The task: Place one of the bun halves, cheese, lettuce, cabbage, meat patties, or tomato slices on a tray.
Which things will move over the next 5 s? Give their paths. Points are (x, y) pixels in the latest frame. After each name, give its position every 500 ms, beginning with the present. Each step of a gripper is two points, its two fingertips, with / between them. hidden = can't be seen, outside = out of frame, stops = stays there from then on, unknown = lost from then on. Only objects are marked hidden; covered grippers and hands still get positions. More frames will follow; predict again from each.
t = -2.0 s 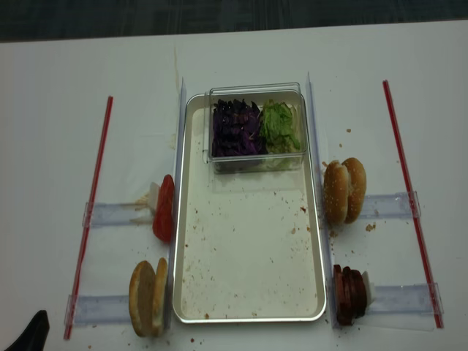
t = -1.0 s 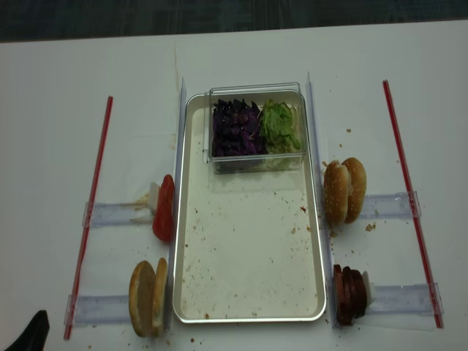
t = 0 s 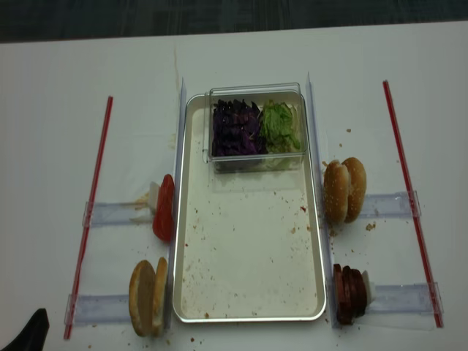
black robot gripper: (39, 310)/(45, 311) (38, 309)/(45, 310) (0, 342)/(56, 339) (0, 347)/(56, 344) (4, 321)/(61, 316) (33, 298)/(91, 292) (76, 293)/(136, 290) (118, 293)/(178, 293) (142, 294)/(200, 297) (145, 295)/(192, 299) (149, 297)/(178, 301)

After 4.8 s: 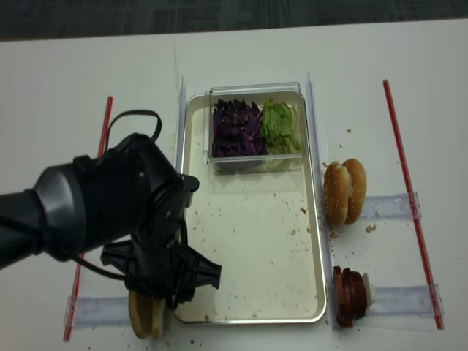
plain bun half: (159, 297) (157, 297) (157, 289) (158, 274) (160, 259) (148, 231) (176, 222) (221, 214) (235, 220) (235, 229) (232, 225)
black robot gripper: (148, 296)/(184, 301) (150, 297)/(170, 301) (152, 287)/(165, 291) (152, 269)/(165, 273) (152, 251)/(166, 254) (139, 225)/(152, 227) (165, 217)/(179, 219) (208, 208)/(223, 210) (222, 215)/(237, 217) (224, 225)/(238, 227) (222, 220)/(235, 222)

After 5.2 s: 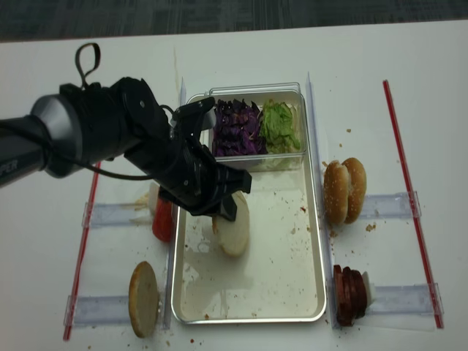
plain bun half: (231, 223) (239, 239) (250, 256) stops
black robot gripper: (220, 218)/(233, 220) (215, 228)/(238, 228) (213, 233)/(246, 231) (195, 215)/(228, 216) (159, 210)/(195, 214) (114, 208)/(153, 211) (62, 209)/(105, 209) (22, 245)/(69, 241) (2, 330)/(38, 324) (0, 350)/(33, 350) (0, 350)/(45, 340)

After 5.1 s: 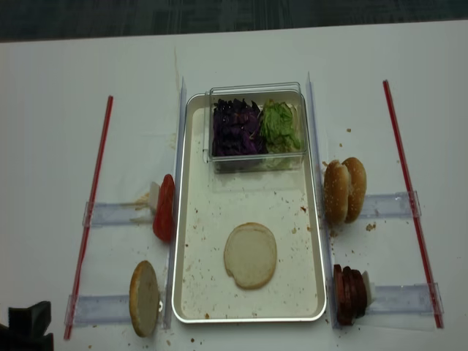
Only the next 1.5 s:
black robot gripper: (0, 350)/(48, 338) (22, 308)/(29, 309) (20, 311)/(26, 312) (20, 312)/(26, 312)

